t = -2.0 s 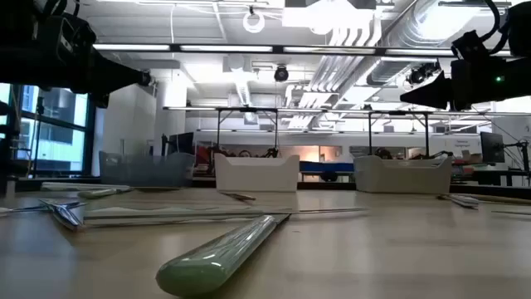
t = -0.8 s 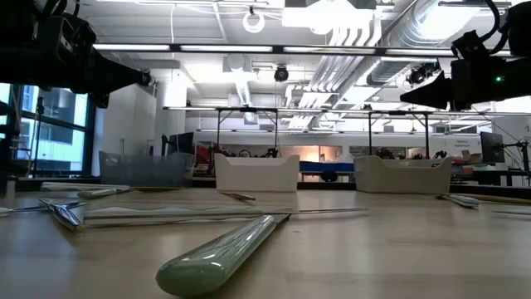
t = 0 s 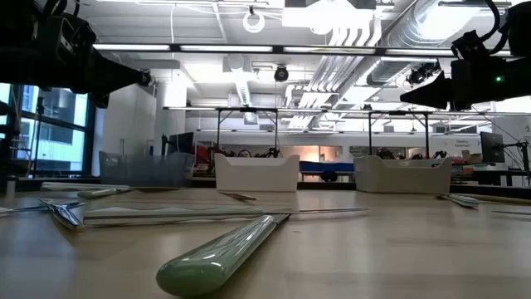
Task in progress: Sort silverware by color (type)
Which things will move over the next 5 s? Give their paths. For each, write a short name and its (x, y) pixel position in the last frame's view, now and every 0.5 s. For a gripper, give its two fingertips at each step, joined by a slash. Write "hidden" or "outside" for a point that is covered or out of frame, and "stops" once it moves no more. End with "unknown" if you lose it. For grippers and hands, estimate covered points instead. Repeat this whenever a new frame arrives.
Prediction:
green-handled knife: hidden hidden hidden hidden hidden hidden hidden hidden hidden (319, 106) (302, 125)
robot's left gripper: (142, 78)/(142, 78) (143, 74)/(143, 74) (142, 73)/(142, 73) (142, 85)/(142, 85) (143, 93)/(143, 93) stops
robot's right gripper: (401, 100)/(401, 100) (401, 98)/(401, 98) (398, 70)/(398, 70) (395, 100)/(395, 100) (496, 121)/(496, 122) outside outside outside outside (343, 106)/(344, 107) (290, 123)/(291, 123)

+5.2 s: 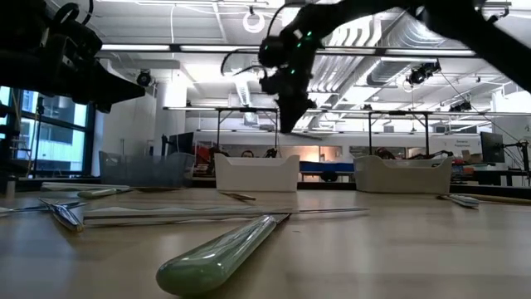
green-handled knife: (294, 135) (288, 147) (283, 160) (282, 163) stops
robot's left gripper: (144, 93)/(144, 93) (145, 91)/(145, 91) (145, 91)/(145, 91) (144, 100)/(144, 100) (144, 113)/(144, 113) (148, 116)/(148, 116) stops
robot's right gripper: (284, 135)/(285, 135) (284, 159)/(285, 159) (272, 156)/(272, 156) (247, 138)/(247, 138) (238, 127)/(238, 127) (313, 128)/(313, 128) (316, 140)/(316, 140) (315, 141)/(315, 141) (315, 145)/(315, 145) (310, 149)/(310, 149) (304, 146)/(304, 146)

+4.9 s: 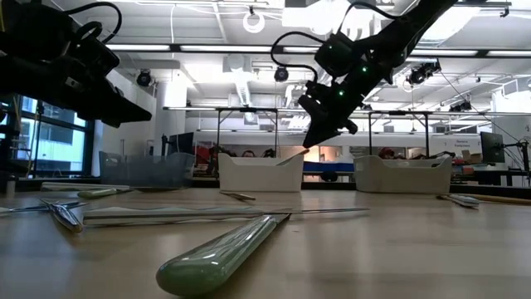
silver knife: (62, 215) (62, 215) (62, 215) (62, 215) (62, 215) (73, 212) (48, 186) (111, 140) (152, 122) (177, 119) (179, 139)
white-handled knife: (217, 214) (217, 214) (217, 214) (217, 214) (217, 214) (245, 210) (256, 209) stops
steel-bladed knife: (33, 208) (33, 208) (33, 208) (33, 208) (33, 208) (27, 208) (18, 205) stops
robot's left gripper: (150, 117)/(150, 117) (146, 106)/(146, 106) (122, 104)/(122, 104) (83, 141)/(72, 138) (82, 199)/(46, 199) (64, 223)/(54, 224) (25, 188)/(24, 188) (112, 134)/(112, 134) (157, 129)/(156, 130) (179, 115)/(179, 115) (172, 143)/(172, 143)
robot's right gripper: (305, 147)/(305, 147) (299, 131)/(299, 131) (303, 107)/(303, 107) (301, 105)/(301, 105) (302, 109)/(302, 109) stops

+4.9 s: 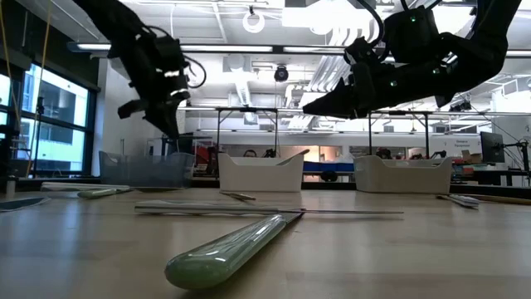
silver knife: (180, 138) (173, 145) (164, 155) (161, 169) stops
robot's left gripper: (174, 139)/(174, 139) (172, 145)/(172, 145) (173, 157)/(172, 158) (174, 154)/(171, 155) (184, 137)/(184, 138) (184, 162)/(184, 162) (190, 164)/(190, 164) (193, 148)/(193, 148) (201, 111)/(201, 111) (206, 76)/(206, 76) (188, 81)/(188, 81)
robot's right gripper: (302, 110)/(302, 110) (302, 110)/(302, 110) (302, 109)/(302, 109) (302, 109)/(302, 109) (302, 108)/(302, 108) (302, 108)/(302, 108) (302, 108)/(302, 108) (302, 109)/(302, 109) (309, 102)/(309, 102) (320, 101)/(320, 101) (268, 108)/(270, 116)

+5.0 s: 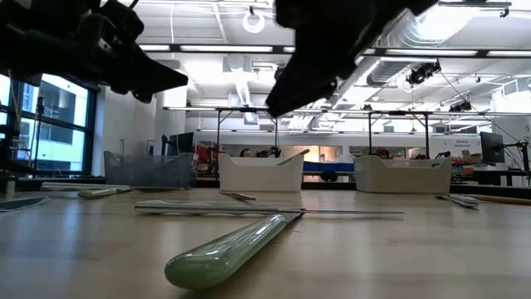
white-handled knife: (257, 209) (257, 209) (257, 208) (263, 153) (305, 102) (346, 109) (371, 139) (387, 157) (393, 162) (393, 166) (393, 167)
robot's left gripper: (188, 81)/(188, 81) (186, 88)/(186, 88) (186, 91)/(186, 91) (185, 96)/(185, 96) stops
robot's right gripper: (268, 108)/(270, 116) (232, 186)/(235, 187) (239, 218)/(240, 217) (243, 162)/(243, 162) (312, 82)/(312, 82) (359, 122)/(359, 122) (375, 151)/(375, 151) (375, 155)/(375, 155) (384, 162)/(384, 161) (376, 143)/(378, 141) (358, 112)/(358, 112)

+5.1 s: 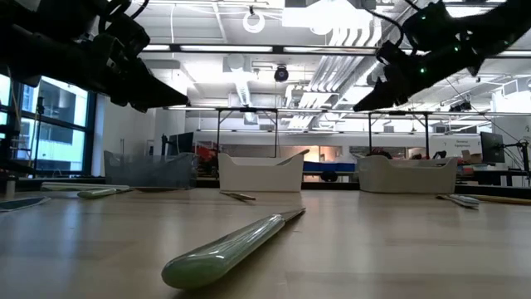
white-handled knife: (108, 188) (108, 188) (108, 188) (108, 188) (108, 188) (107, 188) (140, 157) (190, 112) (209, 91) (217, 79) (217, 74)
robot's left gripper: (188, 101)/(188, 101) (197, 132)/(196, 132) (131, 151)/(131, 152) (96, 171)/(99, 174) (88, 182)/(92, 185) (85, 193)/(85, 195) (115, 165)/(116, 165) (190, 106)/(190, 105) (211, 90)/(211, 88) (218, 82)/(218, 80) (216, 76)/(216, 75)
robot's right gripper: (352, 110)/(352, 110) (347, 97)/(347, 97) (348, 94)/(348, 94) (348, 94)/(348, 94) (348, 94)/(348, 94) (348, 94)/(348, 94) (349, 96)/(349, 96) (317, 87)/(318, 80) (244, 86)/(244, 70) (225, 76)/(224, 59) (232, 78)/(229, 60)

